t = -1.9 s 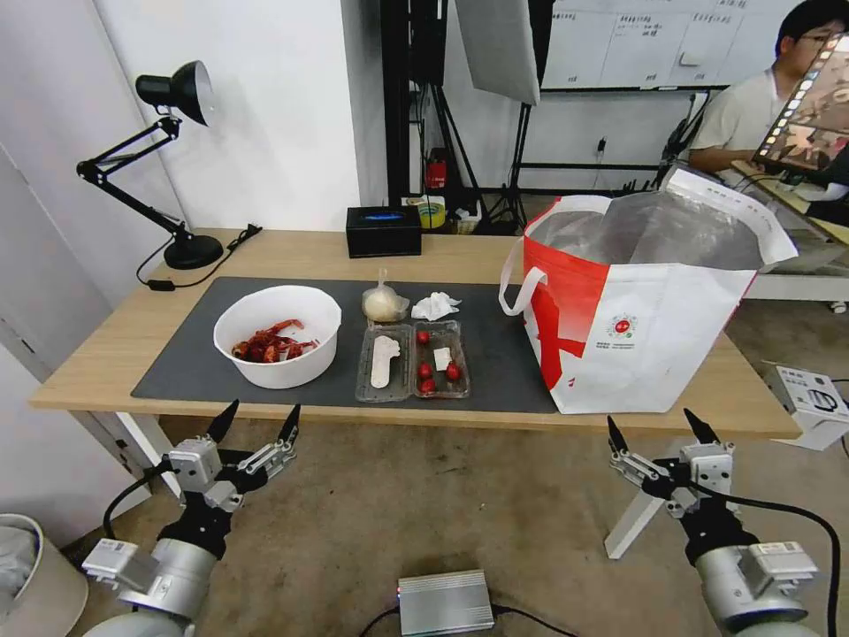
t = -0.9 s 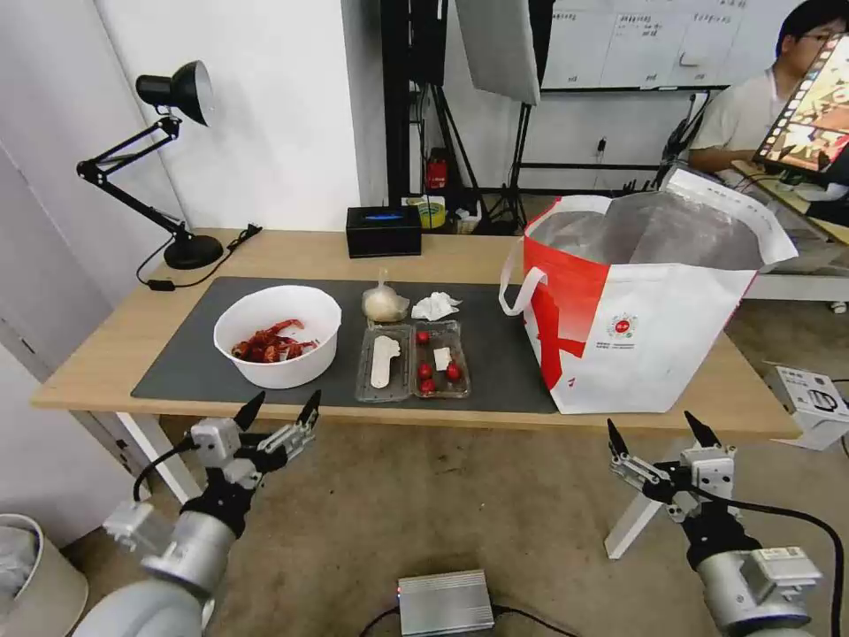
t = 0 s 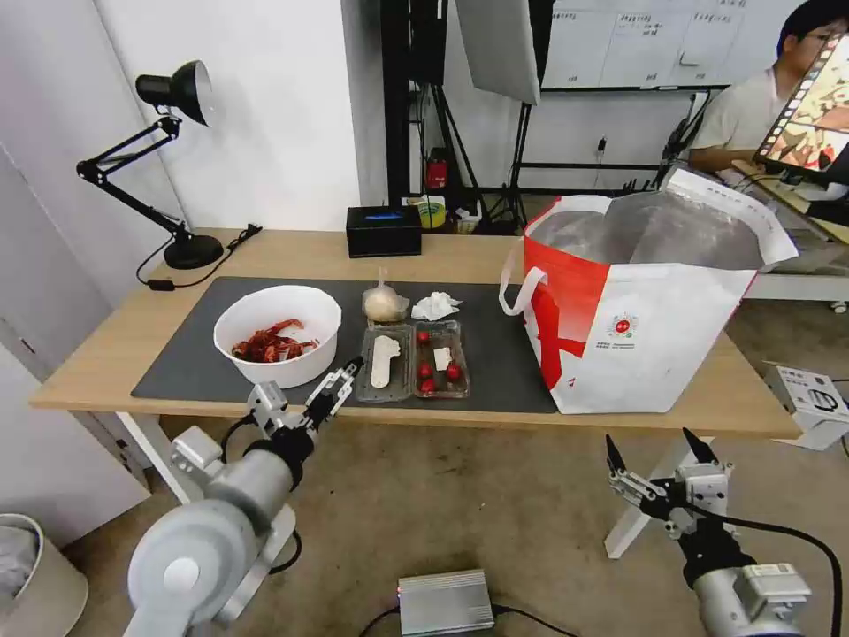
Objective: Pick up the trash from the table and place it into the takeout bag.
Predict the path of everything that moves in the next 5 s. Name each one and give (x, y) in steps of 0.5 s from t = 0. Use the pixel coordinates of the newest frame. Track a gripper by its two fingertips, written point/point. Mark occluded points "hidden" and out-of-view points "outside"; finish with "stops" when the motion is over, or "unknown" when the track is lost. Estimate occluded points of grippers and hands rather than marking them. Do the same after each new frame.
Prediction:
clear plastic clamshell box with cherry tomatoes: (413, 361) (413, 361) (413, 361) (413, 361) (413, 361) (413, 361) (413, 360) (417, 357) (430, 355) (439, 356) (439, 356)
robot's left gripper: (330, 400)/(360, 360) (363, 403)/(392, 361) (391, 402)/(417, 359) (396, 408)/(420, 362) (403, 407)/(425, 361) (398, 405)/(420, 361) (380, 400)/(403, 358) (386, 383)/(410, 342) (399, 366)/(430, 331) (409, 368)/(451, 347) (389, 348)/(418, 350)
robot's right gripper: (686, 433)/(609, 439) (692, 443)/(614, 448) (699, 449)/(619, 453) (699, 452)/(620, 456) (701, 453)/(621, 456) (699, 453)/(621, 456) (693, 450)/(616, 454) (691, 449)/(614, 453) (692, 447)/(615, 450) (692, 445)/(615, 448) (675, 433)/(601, 432)

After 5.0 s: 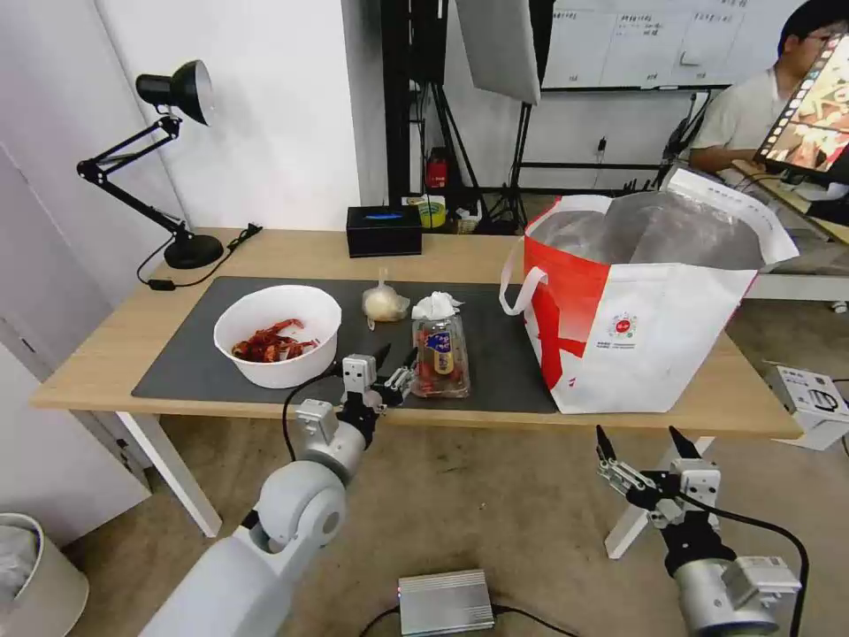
robot's left gripper: (389, 348)/(418, 350) (422, 343)/(423, 344) (436, 350)/(436, 350) (453, 361)/(453, 361) (456, 368)/(457, 369) (463, 362)/(463, 363) (455, 360)/(455, 360) (447, 371)/(447, 371) stops
robot's right gripper: (675, 433)/(601, 432) (644, 420)/(579, 414) (600, 413)/(545, 402) (574, 395)/(526, 378) (550, 382)/(509, 360) (526, 366)/(490, 341) (505, 358)/(472, 331) (490, 354)/(457, 327) (474, 357)/(444, 333) (462, 357)/(450, 347) (457, 352)/(457, 352)

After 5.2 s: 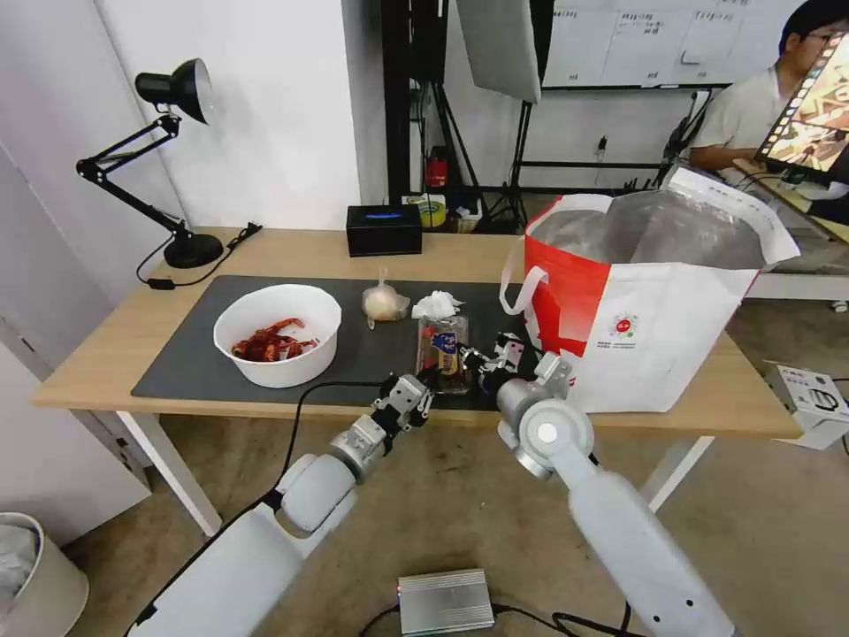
clear plastic clamshell box with cherry tomatoes: (443, 354) (436, 346) (438, 335) (478, 314) (549, 269) (627, 199) (688, 161) (673, 192) (664, 213) (658, 225) hidden
robot's left gripper: (438, 367)/(442, 370) (386, 349)/(418, 369) (324, 370)/(380, 391) (284, 367)/(347, 382) (273, 378)/(338, 391) (270, 381)/(335, 394) (259, 383)/(326, 395) (261, 386)/(327, 397) stops
robot's right gripper: (459, 349)/(459, 349) (450, 340)/(450, 340) (446, 320)/(446, 320) (488, 307)/(488, 307) (567, 268)/(567, 268) (656, 186)/(656, 186) (726, 142)/(726, 142) (705, 179)/(705, 179) (697, 204)/(697, 204) (692, 213)/(691, 213) (690, 230)/(684, 208)

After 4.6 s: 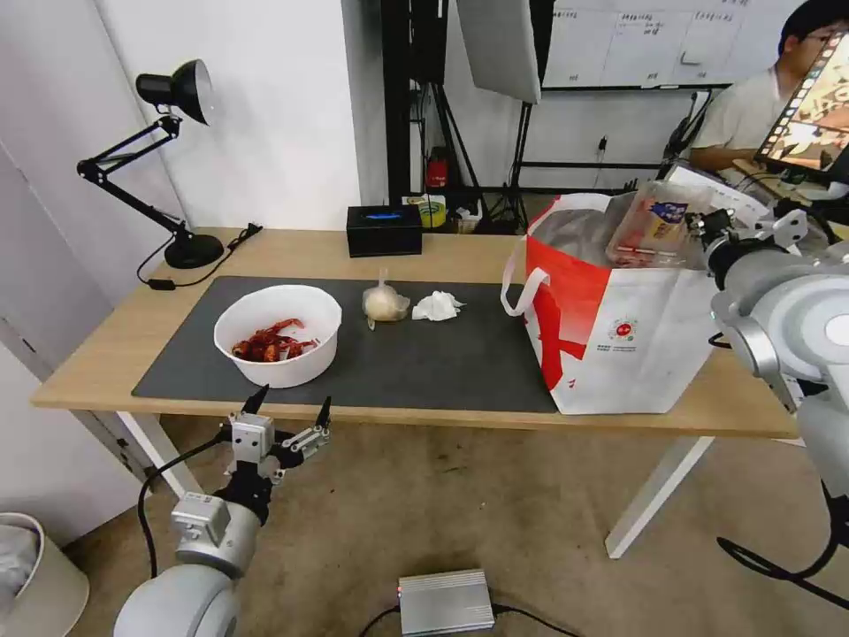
robot's left gripper: (265, 389)/(330, 399) (264, 388)/(330, 399) (263, 387)/(329, 397) (258, 387)/(324, 394) (249, 386)/(315, 391) (248, 388)/(313, 392) (250, 385)/(313, 390) (251, 385)/(313, 391) (251, 388)/(314, 394) (251, 391)/(314, 397) (244, 392)/(309, 397)
robot's right gripper: (691, 215)/(691, 215) (692, 233)/(684, 205) (682, 192)/(654, 155) (635, 250)/(583, 240) (610, 293)/(551, 294) (607, 334)/(546, 336) (614, 371)/(549, 371) (600, 391)/(535, 392) (600, 392)/(535, 392) (563, 375)/(502, 380) (505, 353)/(452, 364)

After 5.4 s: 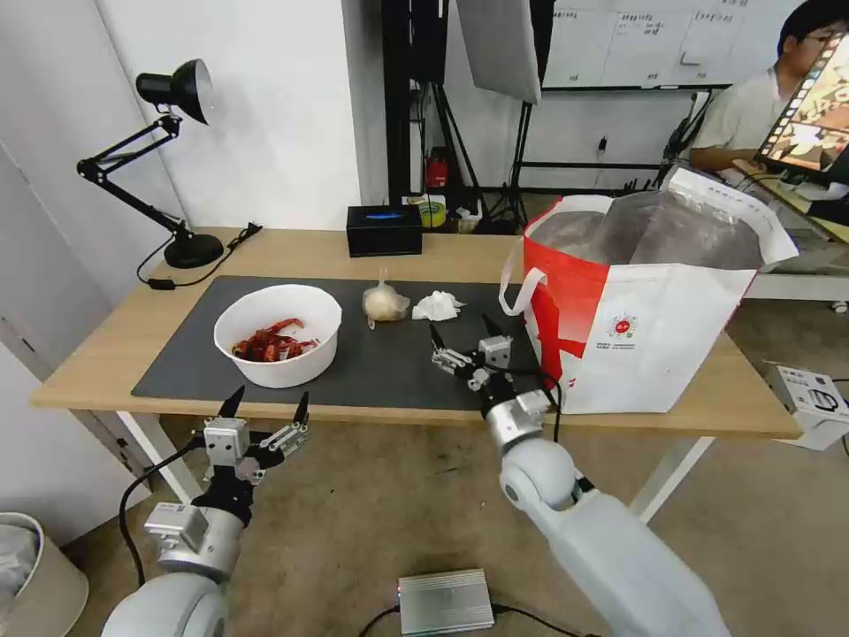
crumpled white tissue: (435, 307) (435, 307) (435, 307) (435, 307) (435, 307) (434, 304) (433, 299) (434, 289) (430, 286) (436, 297) (500, 304)
robot's right gripper: (485, 318)/(434, 328) (462, 286)/(413, 295) (451, 272)/(404, 275) (454, 290)/(409, 288) (451, 299)/(407, 296) (446, 302)/(419, 301) (436, 299)/(432, 299) (436, 296)/(436, 296) (426, 281)/(426, 281) (430, 293)/(430, 293) (490, 298)/(490, 298)

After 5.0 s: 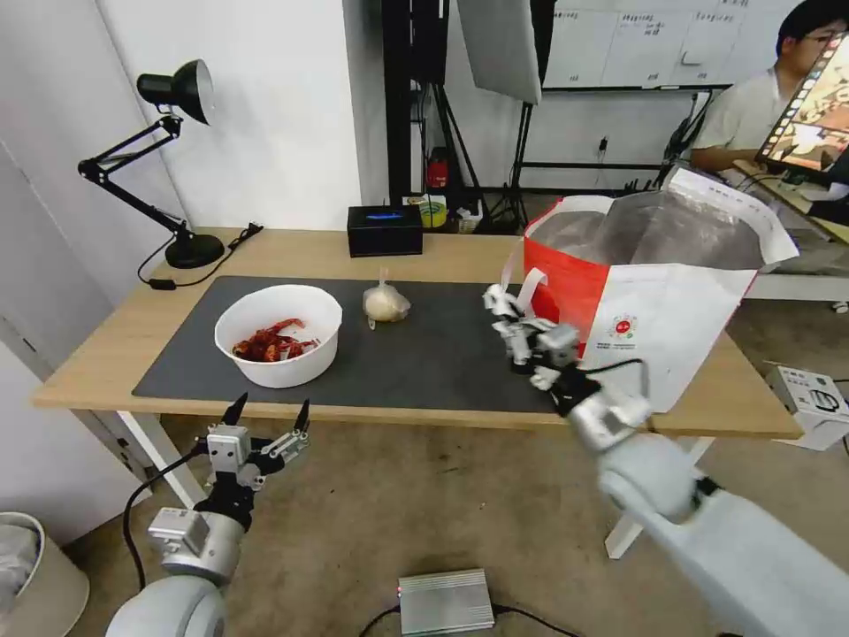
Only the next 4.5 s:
crumpled white tissue: (500, 304) (592, 255) (670, 178) (690, 159) hidden hidden hidden hidden hidden hidden
robot's right gripper: (490, 298)/(490, 298) (579, 253)/(578, 253) (682, 158)/(682, 158) (690, 150)/(690, 150) (676, 206)/(676, 206) (683, 226)/(651, 219) (685, 192)/(627, 180) (636, 179)/(573, 188) (598, 241)/(533, 259) (600, 323)/(533, 337)

